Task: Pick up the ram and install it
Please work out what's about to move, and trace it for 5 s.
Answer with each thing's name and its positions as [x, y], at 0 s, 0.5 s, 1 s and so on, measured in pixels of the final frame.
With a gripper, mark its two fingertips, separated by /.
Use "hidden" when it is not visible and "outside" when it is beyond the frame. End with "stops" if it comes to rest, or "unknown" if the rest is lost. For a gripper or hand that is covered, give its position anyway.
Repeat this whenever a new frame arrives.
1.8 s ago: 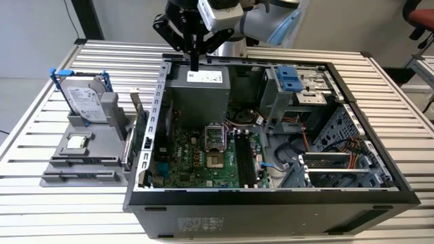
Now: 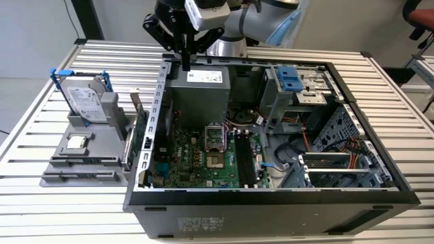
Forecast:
gripper: [188, 68]/[188, 68] [184, 68]/[184, 68] [180, 68]/[180, 68] [177, 67]/[177, 67] [175, 67]/[175, 67] [172, 67]/[172, 67] [169, 67]/[169, 67] [165, 67]/[165, 67] [161, 67]/[161, 67] [157, 67]/[157, 67] [153, 66]/[153, 66]

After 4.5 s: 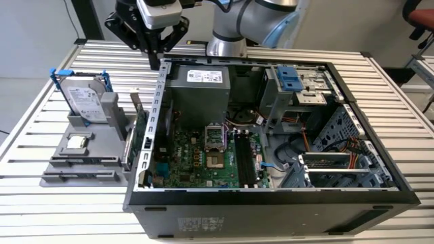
gripper: [157, 67]/[157, 67] [153, 66]/[153, 66] [148, 66]/[148, 66] [143, 66]/[143, 66] [139, 66]/[139, 66] [134, 66]/[134, 66] [129, 66]/[129, 66] [124, 65]/[124, 65] [119, 65]/[119, 65] [115, 65]/[115, 65] [109, 65]/[109, 65]

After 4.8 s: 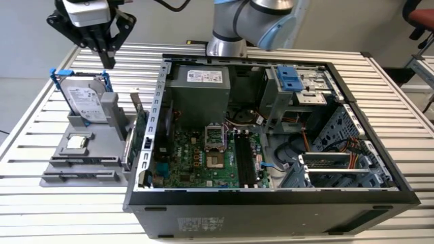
gripper: [111, 65]/[111, 65] [106, 65]/[106, 65] [101, 64]/[101, 64] [95, 64]/[95, 64] [89, 64]/[89, 64] [83, 64]/[83, 64] [77, 63]/[77, 63] [73, 63]/[73, 63] [69, 63]/[69, 63] stops

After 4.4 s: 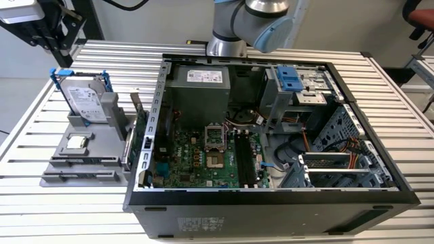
gripper: [67, 63]/[67, 63] [67, 63]/[67, 63] [66, 63]/[66, 63] [64, 65]/[64, 65] [62, 67]/[62, 67] [59, 70]/[59, 70] [57, 74]/[57, 74] [53, 78]/[53, 78] [50, 82]/[50, 82] [46, 86]/[46, 86] [42, 91]/[42, 91]

